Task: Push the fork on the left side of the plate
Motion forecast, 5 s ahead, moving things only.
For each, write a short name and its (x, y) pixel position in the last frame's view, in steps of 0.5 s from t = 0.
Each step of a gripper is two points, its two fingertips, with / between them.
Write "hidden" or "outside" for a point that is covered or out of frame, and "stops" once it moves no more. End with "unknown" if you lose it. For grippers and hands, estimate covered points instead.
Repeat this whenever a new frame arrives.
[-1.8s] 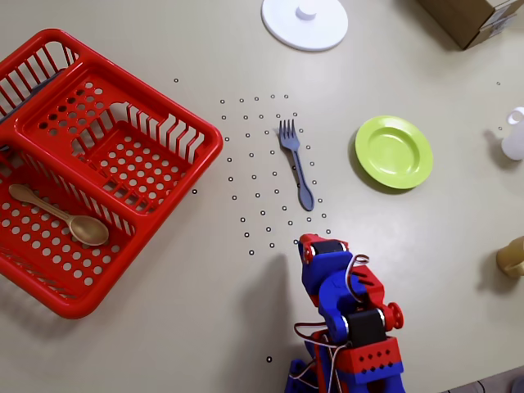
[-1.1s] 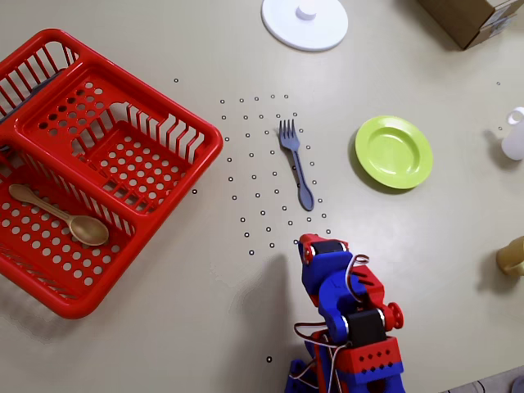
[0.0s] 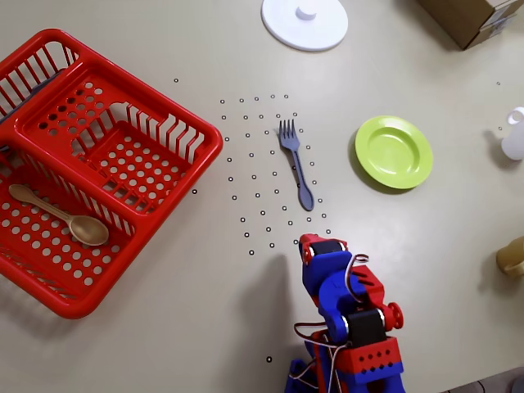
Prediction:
gray-blue plastic fork: (296, 164) (296, 164) (296, 164) (296, 164) (296, 164) (302, 162) (311, 160) (315, 158) (315, 158) (321, 156) (330, 155)
red and blue robot gripper: (305, 237)/(309, 243) (305, 236)/(309, 242) (299, 218)/(304, 223) (287, 183)/(292, 187) (285, 169)/(290, 173) (299, 167)/(303, 171) (308, 163)/(312, 167) (307, 157)/(311, 161) (304, 153)/(309, 157) (310, 149)/(314, 153) (321, 147)/(326, 151)

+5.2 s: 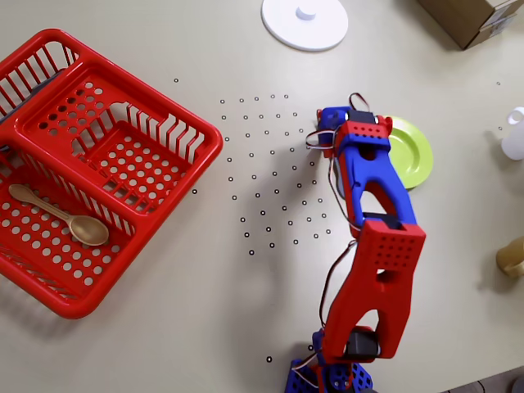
red and blue robot gripper: (327, 147)/(331, 151) (323, 147)/(327, 151) (325, 163)/(329, 167) (331, 173)/(335, 177) (344, 174)/(348, 178) (346, 176)/(350, 180) (333, 172)/(337, 177) (323, 167)/(327, 171) (323, 167)/(327, 171) (332, 168)/(337, 172) (342, 166)/(346, 170)

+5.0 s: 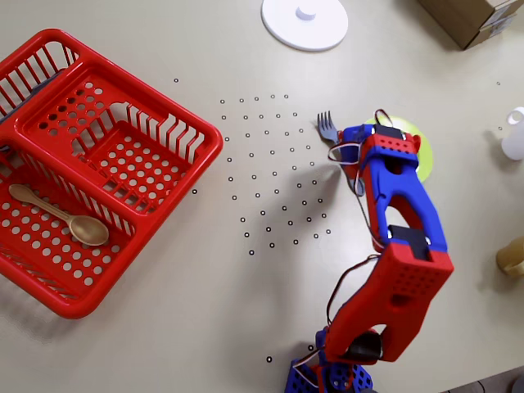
red and blue robot gripper: (342, 166)/(346, 170) (331, 150)/(335, 154) (327, 144)/(331, 148) (327, 147)/(331, 151) (332, 148)/(336, 152) (335, 148)/(339, 152) (342, 138)/(346, 142) (333, 171)/(338, 177) (312, 189)/(317, 196) (304, 203)/(308, 210) (303, 236)/(308, 242)

